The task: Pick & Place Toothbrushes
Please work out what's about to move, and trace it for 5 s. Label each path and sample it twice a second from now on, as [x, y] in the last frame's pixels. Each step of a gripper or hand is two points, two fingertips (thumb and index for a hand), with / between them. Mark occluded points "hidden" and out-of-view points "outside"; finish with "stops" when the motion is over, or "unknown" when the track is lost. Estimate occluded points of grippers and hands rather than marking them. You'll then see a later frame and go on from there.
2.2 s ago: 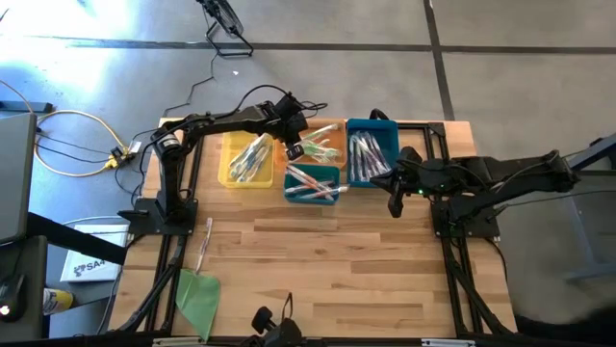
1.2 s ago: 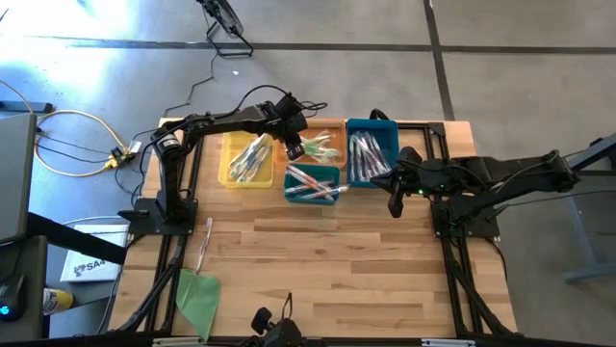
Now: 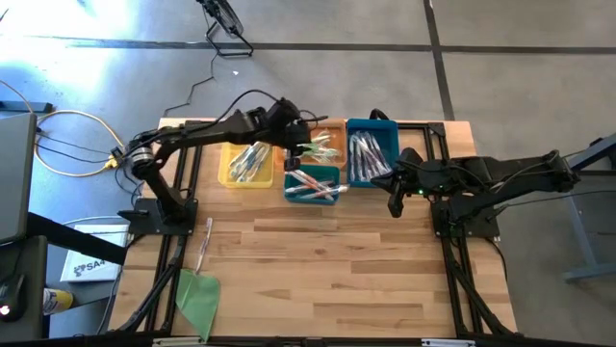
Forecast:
gray wrapped toothbrush: [204, 246] [204, 246] [204, 246] [204, 246] [204, 246] [204, 246] [204, 246] [204, 247] [214, 254] [228, 265] [231, 267]
robot's left gripper: [311, 143]/[311, 148] [284, 156]/[284, 162] [251, 173]/[251, 180] [239, 201]/[239, 207] [237, 207]/[237, 212] [227, 227]/[227, 228] [206, 237]/[206, 237] [203, 236]/[203, 236] [211, 243]/[211, 243] [260, 252]/[260, 252] [263, 258]/[263, 258]
robot's right gripper: [372, 181]/[372, 181] [372, 181]/[372, 181] [372, 181]/[372, 181] [365, 182]/[365, 181] [354, 182]/[354, 182] [350, 195]/[350, 194] [350, 196]/[350, 196] [350, 198]/[350, 198] [350, 198]/[350, 198] [350, 197]/[350, 197] [350, 203]/[350, 203]

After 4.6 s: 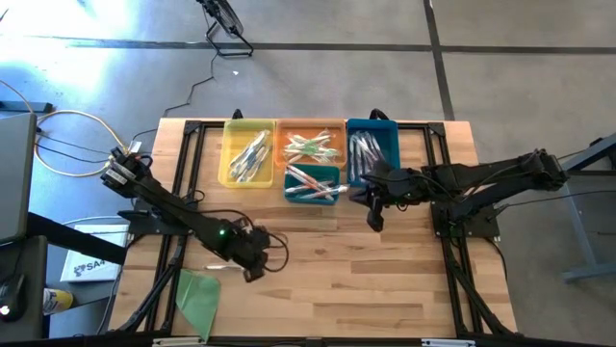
gray wrapped toothbrush: [231, 267] [231, 267] [232, 267] [231, 267] [231, 267] [232, 269] [241, 264] [251, 257] [267, 244] [300, 206] [319, 177]
robot's left gripper: [259, 251]/[259, 251] [263, 258]/[263, 258] [253, 262]/[250, 267] [240, 262]/[236, 271] [235, 264]/[233, 273] [228, 268]/[227, 277] [229, 264]/[228, 271] [231, 267]/[231, 268] [254, 248]/[254, 248] [291, 221]/[291, 221] [320, 174]/[320, 174]
robot's right gripper: [350, 198]/[350, 198] [350, 203]/[350, 203] [350, 203]/[350, 203] [350, 203]/[350, 203] [350, 203]/[350, 203] [350, 203]/[350, 203] [350, 202]/[350, 201] [350, 203]/[350, 203] [354, 202]/[354, 202] [364, 201]/[364, 201] [364, 196]/[364, 196]

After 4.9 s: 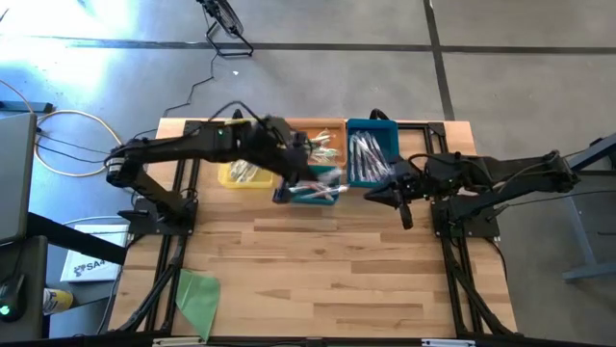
gray wrapped toothbrush: [318, 180] [323, 165] [324, 162] [325, 162] [326, 161] [327, 160] [338, 154] [364, 145] [362, 149] [361, 154] [361, 156]
robot's left gripper: [317, 182]/[317, 182] [324, 163]/[324, 163] [324, 163]/[324, 163] [324, 163]/[324, 163] [323, 163]/[323, 164] [325, 156]/[322, 169] [320, 160]/[317, 174] stops
robot's right gripper: [365, 198]/[365, 198] [356, 166]/[356, 166] [333, 167]/[336, 157] [327, 167]/[329, 157] [328, 162]/[328, 161] [328, 162]/[328, 161] [334, 157]/[335, 157] [367, 140]/[367, 139] [376, 137]/[376, 137] [371, 143]/[371, 142] [368, 144]/[373, 143]

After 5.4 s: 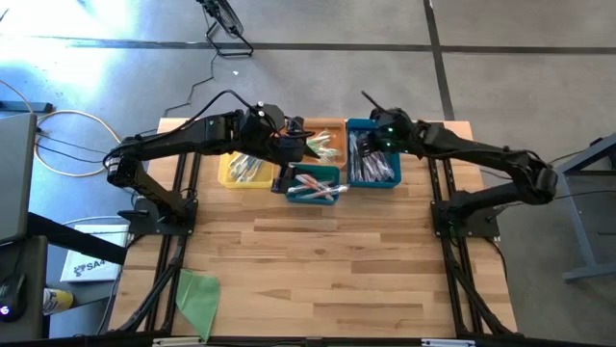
robot's left gripper: [319, 158]/[316, 172] [319, 157]/[316, 171] [320, 162]/[318, 170] [320, 166]/[320, 167] [318, 166]/[318, 166] [301, 170]/[301, 170] [262, 172]/[262, 172] [231, 170]/[231, 170] [215, 171]/[215, 171] [221, 175]/[221, 175] [237, 197]/[237, 197]
robot's right gripper: [363, 139]/[366, 139] [338, 155]/[338, 154] [332, 161]/[332, 161] [332, 163]/[332, 163] [335, 167]/[335, 166] [359, 166]/[359, 166] [364, 164]/[364, 163] stops

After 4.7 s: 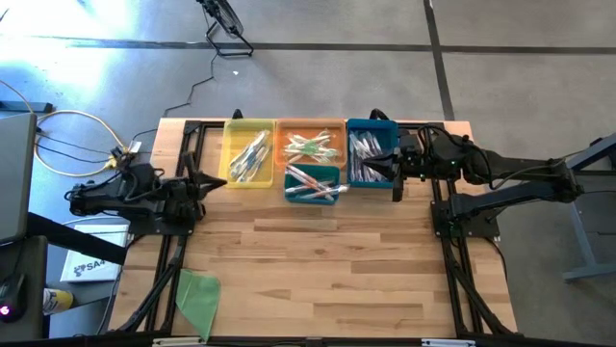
robot's left gripper: [227, 182]/[227, 182] [241, 206]/[241, 206] stops
robot's right gripper: [364, 162]/[364, 162] [364, 162]/[364, 162] [364, 162]/[364, 161] [371, 161]/[371, 161] [390, 165]/[390, 165] [400, 175]/[400, 175] [405, 183]/[405, 183] [402, 194]/[402, 194] [394, 205]/[394, 204] [387, 207]/[387, 206] [387, 208]/[387, 208]

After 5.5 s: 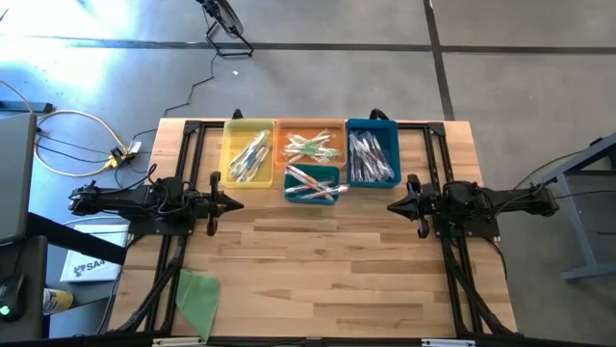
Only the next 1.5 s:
human hand: outside outside [0, 315]/[11, 298] [0, 303]/[5, 281]

